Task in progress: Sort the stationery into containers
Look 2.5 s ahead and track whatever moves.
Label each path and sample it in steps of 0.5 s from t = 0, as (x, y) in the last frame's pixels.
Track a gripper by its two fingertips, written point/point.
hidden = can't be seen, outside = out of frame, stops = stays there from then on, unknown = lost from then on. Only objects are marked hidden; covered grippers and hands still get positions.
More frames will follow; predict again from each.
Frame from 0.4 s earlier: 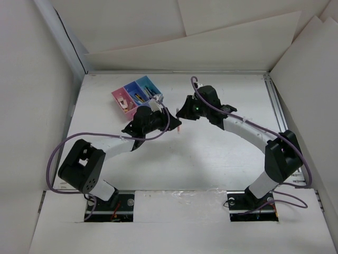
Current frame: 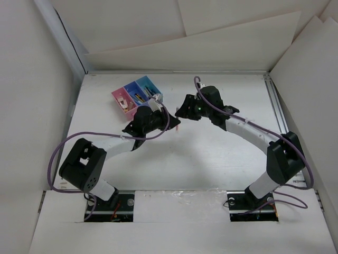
orange-tipped pen: (177, 120) (163, 101) (151, 86) (150, 89) stops
robot's left gripper: (178, 121)/(180, 121) (163, 94)/(165, 93) (151, 80)/(153, 79) (146, 85)/(151, 82) (138, 90)/(151, 82) (126, 111)/(140, 101)
robot's right gripper: (176, 114)/(181, 115) (196, 105)/(206, 108) (199, 112)/(209, 115) (199, 112)/(209, 115) (200, 112)/(210, 116) (204, 110)/(216, 114)

